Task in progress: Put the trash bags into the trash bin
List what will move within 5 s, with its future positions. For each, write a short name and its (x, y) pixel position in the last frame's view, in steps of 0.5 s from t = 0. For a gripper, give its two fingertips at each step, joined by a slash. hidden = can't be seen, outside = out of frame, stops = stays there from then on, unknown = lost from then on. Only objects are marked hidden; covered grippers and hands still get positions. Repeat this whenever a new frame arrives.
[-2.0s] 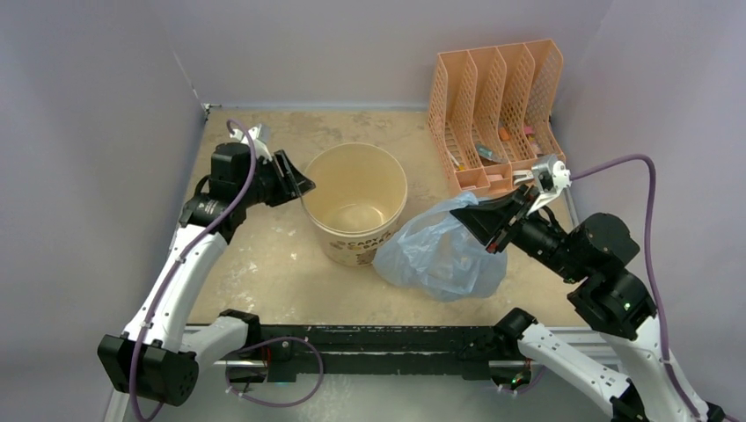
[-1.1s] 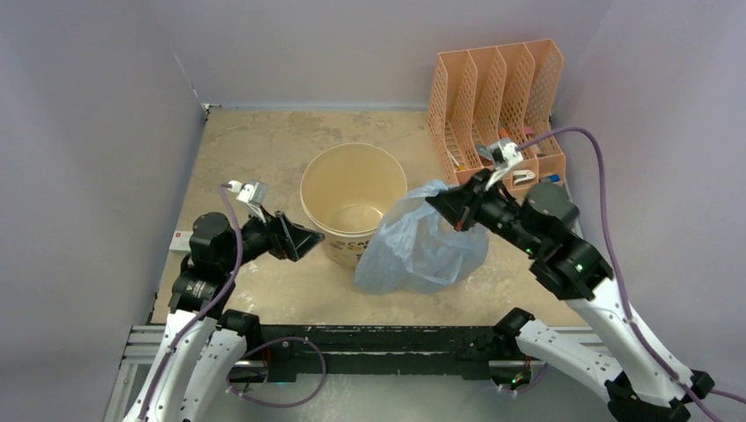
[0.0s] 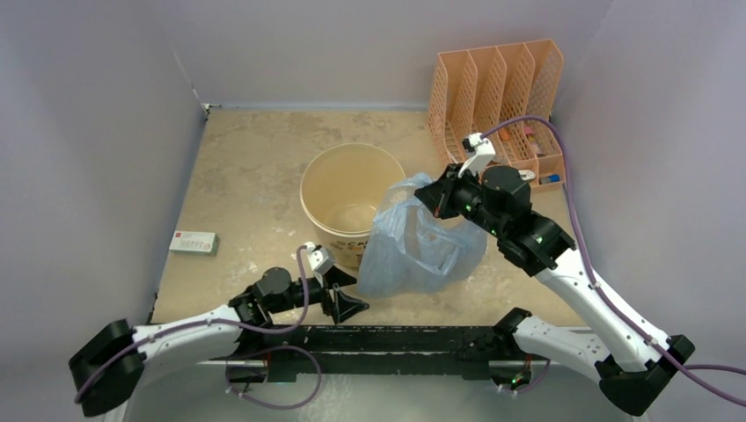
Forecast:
blue plastic trash bag: (420, 239) (422, 238) (428, 235) (432, 235) (427, 246) (434, 249) (439, 252) (443, 255) (452, 250) (456, 245) (454, 244)
robot's left gripper: (357, 280)/(368, 304) (369, 271)/(383, 296) (389, 276)/(392, 282) (387, 265)/(388, 267) (362, 269)/(368, 277) (371, 283)/(384, 302) (382, 286)/(394, 306) (382, 291)/(392, 309) (402, 294)/(412, 312) (417, 277)/(424, 288) (414, 280)/(414, 282)
robot's right gripper: (417, 190)/(417, 190) (418, 191)/(418, 191) (419, 191)/(419, 191) (439, 181)/(439, 181) (455, 176)/(455, 176) (452, 177)/(452, 177) (445, 180)/(445, 180) (440, 180)/(440, 180) stops

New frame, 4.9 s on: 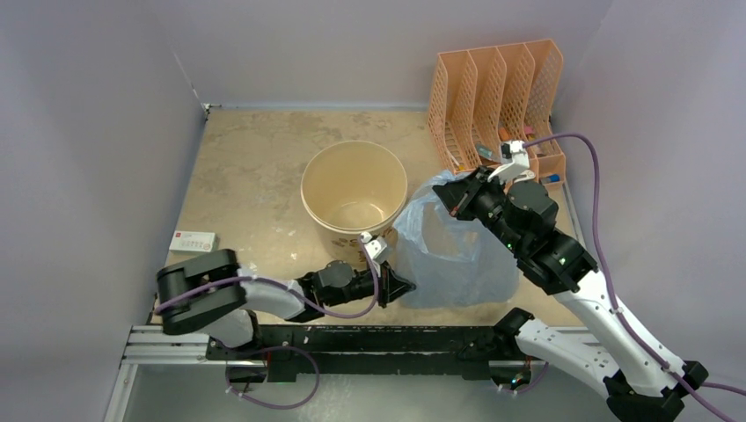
blue plastic trash bag: (455, 245) (451, 239) (481, 213) (472, 181) (420, 156) (412, 176) (398, 174) (396, 176) stops
robot's left gripper: (415, 283)/(416, 284) (396, 279)/(397, 280) (434, 214)/(435, 216) (440, 153)/(440, 154) (393, 120)/(394, 122) (371, 149)/(372, 151) (344, 144)/(345, 145) (352, 177)/(353, 178) (339, 173)/(349, 183) (307, 143)/(329, 156) (329, 165)/(341, 172)
robot's right gripper: (437, 184)/(437, 184) (447, 180)/(447, 180) (491, 159)/(491, 159) (487, 162)/(487, 162) (463, 159)/(463, 159) (449, 158)/(449, 158) (448, 149)/(448, 149) (441, 145)/(441, 145) (452, 133)/(452, 133) stops

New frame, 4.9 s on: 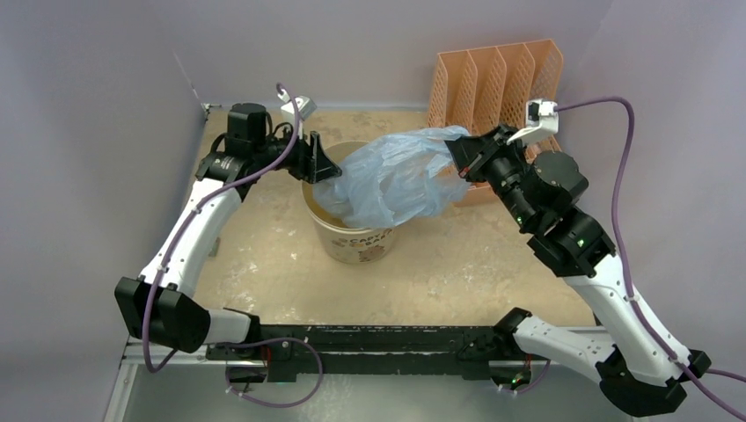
blue plastic trash bag: (393, 180) (389, 177) (385, 174) (378, 172) (372, 169) (357, 174) (358, 179) (364, 182) (363, 180) (359, 176) (357, 174)
robot's left gripper: (329, 164)/(341, 171) (338, 183)/(346, 187) (336, 178)/(345, 183) (317, 165)/(329, 171) (300, 167)/(311, 173) (310, 194)/(321, 210) (331, 194)/(336, 200) (351, 185)/(355, 188) (338, 181)/(348, 192) (362, 213)/(364, 226) (415, 228)/(422, 243)
robot's right gripper: (450, 135)/(450, 135) (436, 137)/(436, 137) (400, 140)/(400, 140) (394, 135)/(394, 135) (381, 134)/(381, 134) (351, 138)/(351, 138) (339, 153)/(339, 153) (344, 154)/(344, 154) (356, 155)/(356, 155) (349, 144)/(349, 144) (346, 145)/(346, 145)

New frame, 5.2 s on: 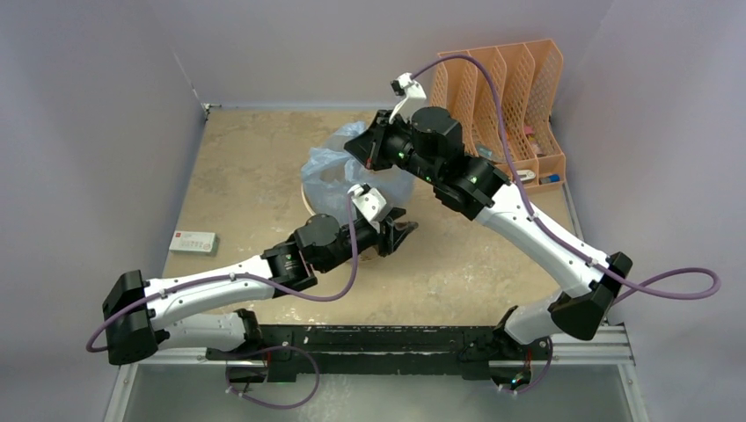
blue plastic trash bag: (356, 174) (359, 179) (358, 187) (358, 195) (353, 207) (363, 221) (381, 222) (384, 211) stops
beige trash bin: (354, 200) (354, 200) (354, 200) (354, 200) (354, 200) (366, 209) (379, 216) stops
robot's left gripper: (407, 210)/(417, 222) (370, 188)/(380, 193) (368, 208)/(379, 216) (343, 208)/(354, 215) (300, 187)/(321, 192) (306, 191)/(328, 197) (320, 199)/(338, 208) (330, 193)/(343, 208) (351, 192)/(356, 208) (371, 194)/(371, 212) (370, 197)/(373, 212)
robot's right gripper: (348, 143)/(348, 143) (351, 144)/(351, 144) (349, 170)/(349, 170) (350, 192)/(350, 192) (353, 209)/(353, 209) (376, 231)/(376, 231) (391, 220)/(391, 220) (380, 176)/(380, 176) (362, 189)/(362, 189) stops

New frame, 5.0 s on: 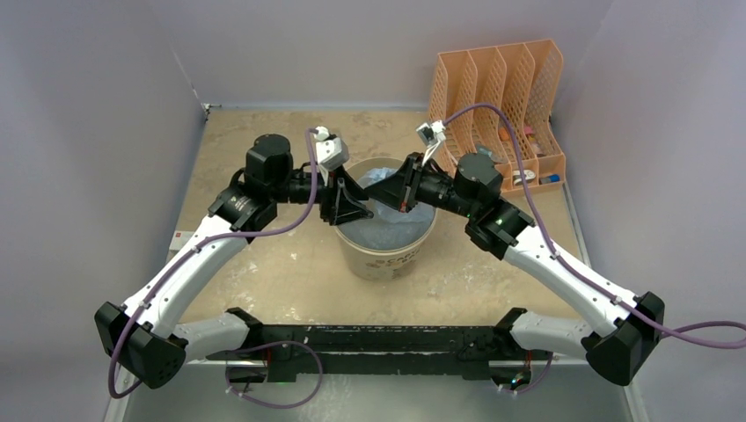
robot's left gripper: (370, 197)/(373, 212) (363, 195)/(367, 215) (365, 192)/(369, 215) (368, 189)/(371, 215) (370, 193)/(372, 220) (375, 203)/(376, 220) (372, 201)/(373, 203) (371, 200)/(372, 202) (372, 195)/(375, 209) (378, 193)/(379, 199) (323, 166)/(324, 167)
robot's right gripper: (365, 189)/(365, 189) (369, 186)/(369, 186) (367, 191)/(367, 191) (366, 192)/(366, 192) (364, 195)/(364, 195) (363, 196)/(363, 196) (372, 195)/(376, 193) (371, 197)/(377, 193) (372, 198)/(372, 198) (374, 195)/(374, 195) (426, 175)/(426, 175)

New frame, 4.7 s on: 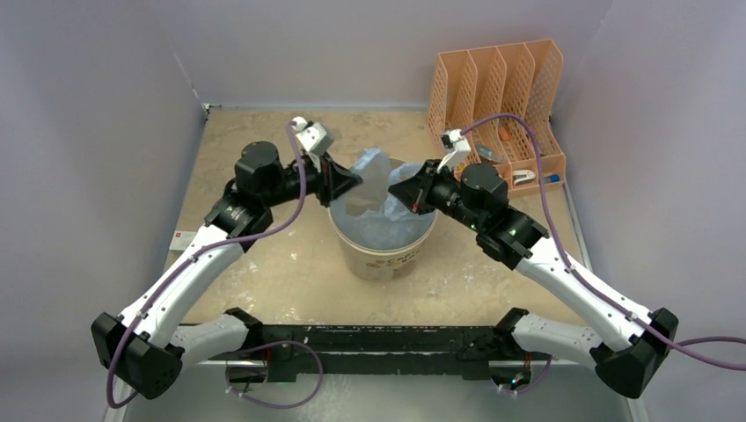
robot's left gripper: (360, 176)/(362, 178) (317, 184)/(319, 184) (314, 213)/(315, 213) (324, 227)/(325, 227) (321, 228)/(327, 229) (294, 206)/(318, 213) (289, 181)/(318, 193) (313, 194)/(317, 196) (319, 223)/(320, 223) (319, 218)/(320, 218) (317, 213)/(319, 213)
robot's right gripper: (391, 186)/(391, 186) (442, 175)/(442, 175) (445, 201)/(445, 201) (437, 216)/(437, 216) (443, 214)/(456, 216) (462, 188)/(484, 195) (443, 178)/(470, 185) (457, 190)/(460, 190) (439, 212)/(439, 212) (441, 195)/(461, 198) (440, 174)/(472, 170)

